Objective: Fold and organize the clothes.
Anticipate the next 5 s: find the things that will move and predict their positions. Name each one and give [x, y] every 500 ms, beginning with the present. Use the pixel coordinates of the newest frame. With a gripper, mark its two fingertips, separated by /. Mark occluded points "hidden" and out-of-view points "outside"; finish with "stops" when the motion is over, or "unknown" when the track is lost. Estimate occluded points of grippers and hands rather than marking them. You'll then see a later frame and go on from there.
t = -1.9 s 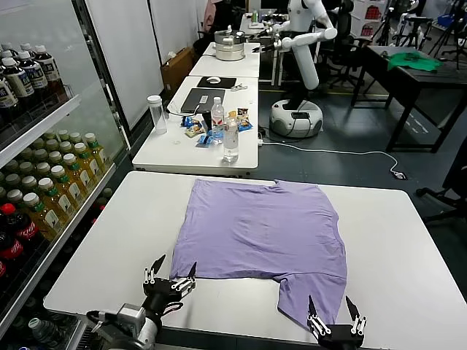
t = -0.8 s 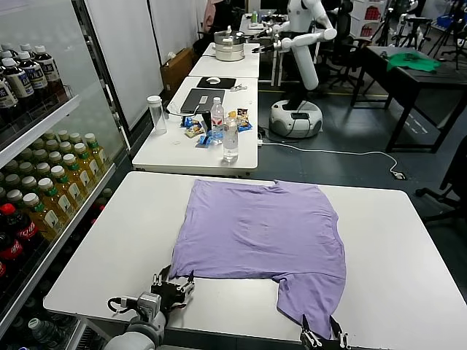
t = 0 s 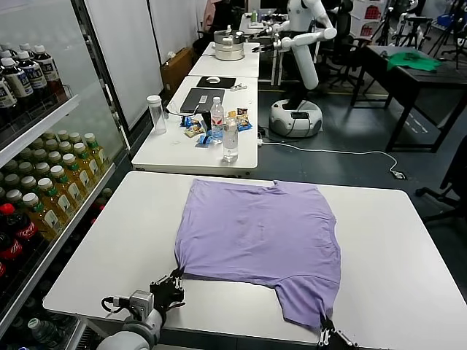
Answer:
purple T-shirt: [263, 238] [262, 233] [262, 227] [262, 222] [261, 222] [260, 221] [260, 221] [260, 221] [260, 224] [262, 236] [264, 258]
robot's left gripper: [182, 266]/[184, 267] [188, 251]/[190, 251] [189, 237]/[191, 238] [191, 231]/[193, 232] [190, 226]/[195, 228] [180, 228]/[200, 235] [176, 233]/[199, 240] [184, 238]/[193, 240] [186, 242]/[188, 242] [186, 259]/[188, 260] [179, 281]/[183, 282]
robot's right gripper: [327, 297]/[324, 297] [345, 260]/[343, 260] [343, 240]/[341, 240] [337, 227]/[334, 228] [332, 223]/[326, 224] [346, 227]/[322, 231] [346, 247]/[319, 248] [334, 253]/[323, 253] [334, 255]/[332, 255] [344, 277]/[342, 277] [357, 299]/[350, 300]

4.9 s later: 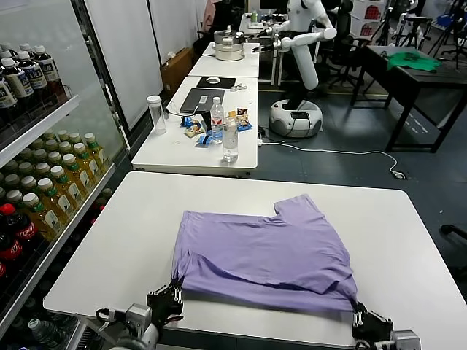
purple T-shirt: [264, 257] [265, 262] [266, 267] [266, 267] [266, 267] [266, 267] [265, 265] [269, 265] [268, 273] [268, 279] [267, 281]
robot's left gripper: [181, 280]/[184, 281] [167, 268]/[185, 273] [166, 234]/[194, 241] [172, 213]/[197, 218] [173, 213]/[197, 218] [182, 220]/[193, 222] [186, 222]/[188, 223] [193, 228]/[194, 228] [188, 244]/[189, 244] [185, 249]/[192, 251] [174, 248]/[196, 254]
robot's right gripper: [353, 301]/[350, 301] [364, 271]/[341, 274] [345, 224]/[317, 226] [329, 203]/[305, 204] [320, 203]/[297, 204] [311, 208]/[302, 208] [311, 205]/[309, 205] [332, 206]/[330, 206] [347, 230]/[345, 230] [345, 242]/[340, 242] [357, 249]/[334, 249]

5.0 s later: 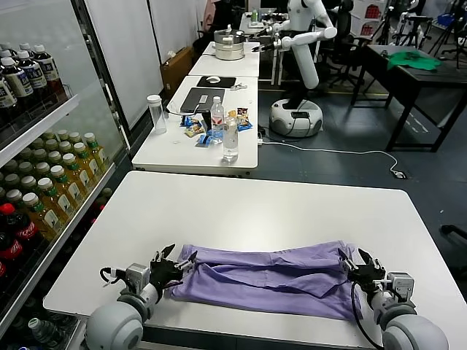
purple T-shirt: [267, 281] [267, 281] [265, 280] [236, 275] [218, 270] [220, 268] [225, 266] [226, 267] [227, 268] [226, 268] [223, 267]
robot's left gripper: [174, 248]/[196, 254] [176, 255]/[204, 259] [183, 264]/[198, 265] [167, 255]/[169, 255] [113, 232]/[115, 232] [172, 226]/[174, 226] [233, 236]/[235, 236] [249, 243]/[264, 243] [199, 243]/[227, 244] [181, 256]/[208, 258] [191, 259]/[200, 259]
robot's right gripper: [357, 249]/[334, 249] [361, 259]/[331, 259] [361, 259]/[330, 259] [363, 256]/[332, 256] [363, 256]/[332, 256] [362, 261]/[331, 260] [361, 260]/[330, 259] [360, 259]/[329, 258] stops

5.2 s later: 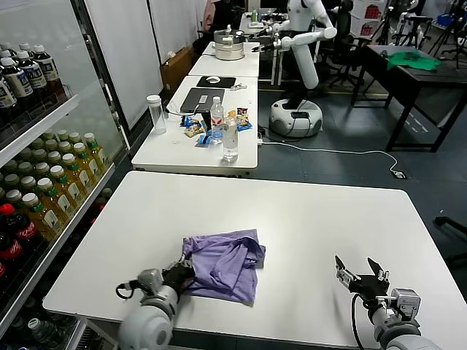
purple T-shirt: [221, 265] [165, 244] [131, 226] [162, 252] [188, 266] [194, 269] [196, 269] [202, 265] [228, 250] [266, 231] [275, 227]
robot's left gripper: [191, 255]/[194, 255] [145, 226]/[146, 226] [126, 201]/[128, 200] [182, 237]/[184, 237] [220, 251]/[237, 255] [189, 246]/[222, 251] [148, 244]/[181, 243] [140, 244]/[173, 243] [138, 245]/[171, 243] [141, 245]/[174, 243] [147, 244]/[180, 243]
robot's right gripper: [363, 257]/[332, 255] [362, 255]/[331, 253] [363, 255]/[332, 253] [365, 253]/[334, 251] [357, 245]/[327, 244] [309, 246]/[281, 247] [254, 254]/[228, 256] [239, 254]/[228, 255] [255, 239]/[252, 239] [293, 208]/[290, 209] [326, 198]/[308, 203]

